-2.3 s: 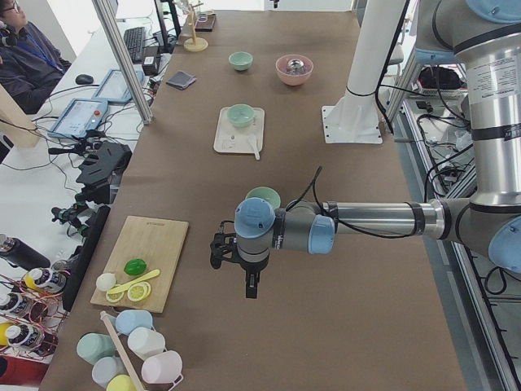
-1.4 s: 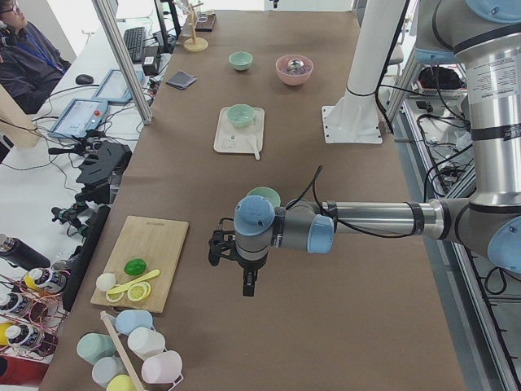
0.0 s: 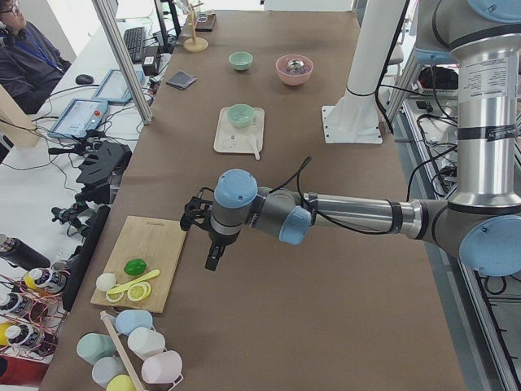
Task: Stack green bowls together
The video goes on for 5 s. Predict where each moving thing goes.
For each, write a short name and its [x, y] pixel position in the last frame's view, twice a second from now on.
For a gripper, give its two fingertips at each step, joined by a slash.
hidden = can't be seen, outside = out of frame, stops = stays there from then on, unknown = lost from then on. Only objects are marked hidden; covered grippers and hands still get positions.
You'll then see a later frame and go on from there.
green bowl: hidden hidden hidden hidden hidden [261, 204] [261, 204] [261, 204] [261, 202] [255, 176] [249, 151]
robot's left gripper: [206, 262]/[219, 236] [207, 248]/[222, 224] [222, 232]/[230, 209] [235, 227]/[242, 206] [247, 222]/[253, 206] [253, 220]/[257, 210] [259, 219]/[262, 210] [261, 220]/[263, 214] [261, 220]/[263, 215] [261, 215]/[261, 215] [249, 177]/[249, 176]
robot's right gripper: [257, 4]/outside [253, 10]/[247, 4] [247, 27]/[244, 20] [247, 34]/[245, 27] stops

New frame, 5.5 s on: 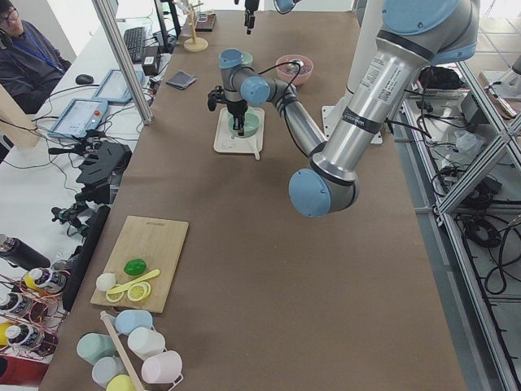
green bowl: [243, 125] [243, 117] [242, 109] [241, 105] [240, 108] [240, 109] stops
robot's left gripper: [242, 134]/[242, 134] [244, 119]/[244, 118] [245, 116]/[245, 115] [244, 114]/[244, 114] [242, 116]/[242, 115] [242, 118]/[242, 117] stops

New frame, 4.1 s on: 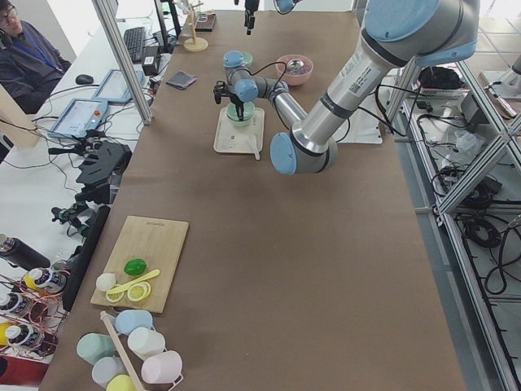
robot's left gripper: [242, 121]/[242, 120] [242, 122]/[242, 121] [241, 122]/[241, 121] [237, 125]/[238, 115] [234, 123]/[236, 108] [222, 143]/[228, 128] [202, 213]/[212, 192] [208, 278]/[217, 250] [216, 296]/[225, 266] [219, 299]/[228, 269] [219, 298]/[228, 269]
robot's right gripper: [247, 35]/[245, 27] [247, 36]/[245, 28] [247, 36]/[245, 28] [247, 36]/[245, 28] [247, 37]/[244, 29] [247, 38]/[245, 30] [248, 40]/[246, 32] [248, 41]/[247, 33] [247, 48]/[247, 40] [245, 55]/[246, 48] [245, 56]/[245, 52]

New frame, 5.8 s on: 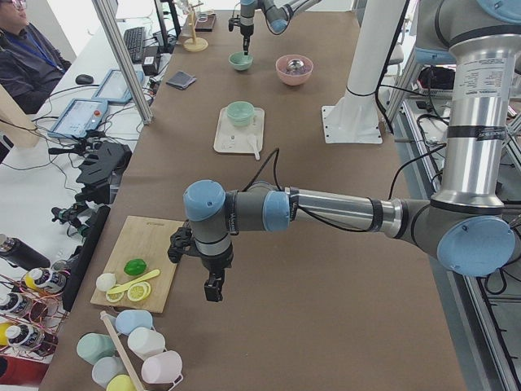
green bowl: [240, 61] [240, 61] [240, 61] [241, 61] [242, 61] [242, 62] [243, 66] [241, 73] [239, 81] [238, 88] [239, 95]
robot's right gripper: [245, 55]/[246, 53] [245, 55]/[246, 53] [245, 56]/[246, 53] [245, 56]/[246, 53] [246, 56]/[247, 53] [245, 56]/[246, 54] [243, 56]/[243, 55] [235, 58]/[235, 57] [235, 68]/[235, 67] [242, 81]/[242, 80] [245, 88]/[245, 88]

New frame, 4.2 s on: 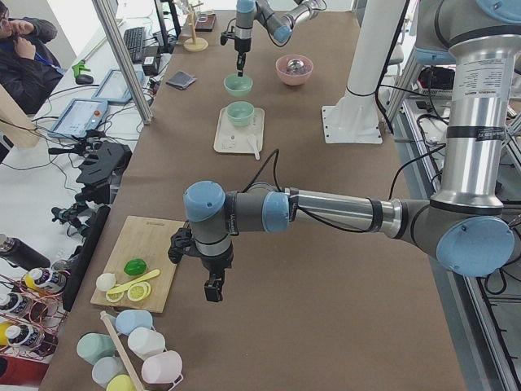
green bowl: [238, 85] [238, 91] [239, 98] [239, 102] [240, 104] [240, 105] [240, 106] stops
robot's right gripper: [238, 75]/[238, 74] [245, 85]/[245, 84] [242, 92]/[243, 91] [241, 94]/[241, 94] [242, 96]/[242, 95] [242, 97]/[242, 96] [242, 98]/[242, 97] [241, 100]/[241, 99] [241, 100]/[242, 100] [241, 100]/[242, 100] [239, 101]/[241, 93]

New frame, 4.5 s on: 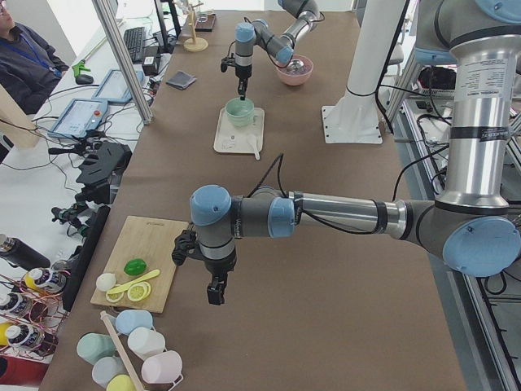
robot's left gripper: [221, 301]/[230, 271] [221, 301]/[230, 272] [221, 301]/[230, 271] [227, 292]/[234, 262] [231, 293]/[237, 262] [231, 293]/[237, 263] [228, 290]/[234, 260] [225, 288]/[233, 258] stops
robot's right gripper: [241, 100]/[242, 100] [238, 101]/[241, 93] [227, 83]/[230, 74] [220, 43]/[220, 35] [237, 17]/[235, 8] [257, 15]/[255, 6] stops

